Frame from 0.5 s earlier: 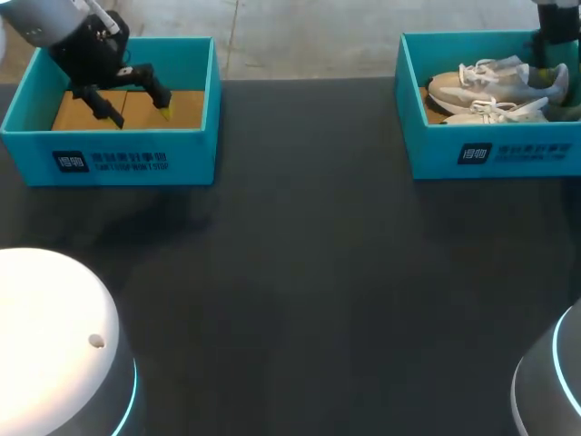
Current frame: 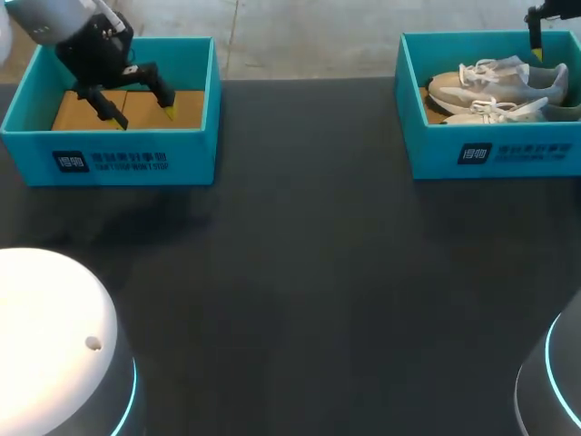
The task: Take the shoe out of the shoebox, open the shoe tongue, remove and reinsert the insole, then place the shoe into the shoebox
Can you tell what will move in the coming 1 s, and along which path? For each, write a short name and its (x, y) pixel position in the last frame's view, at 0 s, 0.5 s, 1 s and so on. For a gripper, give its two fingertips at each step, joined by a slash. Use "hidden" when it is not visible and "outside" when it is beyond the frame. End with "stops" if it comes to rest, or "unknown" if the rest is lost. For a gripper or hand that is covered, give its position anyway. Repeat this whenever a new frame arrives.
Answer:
robot's right gripper: (544, 57)/outside (536, 53)/outside (523, 65)/(572, 56)

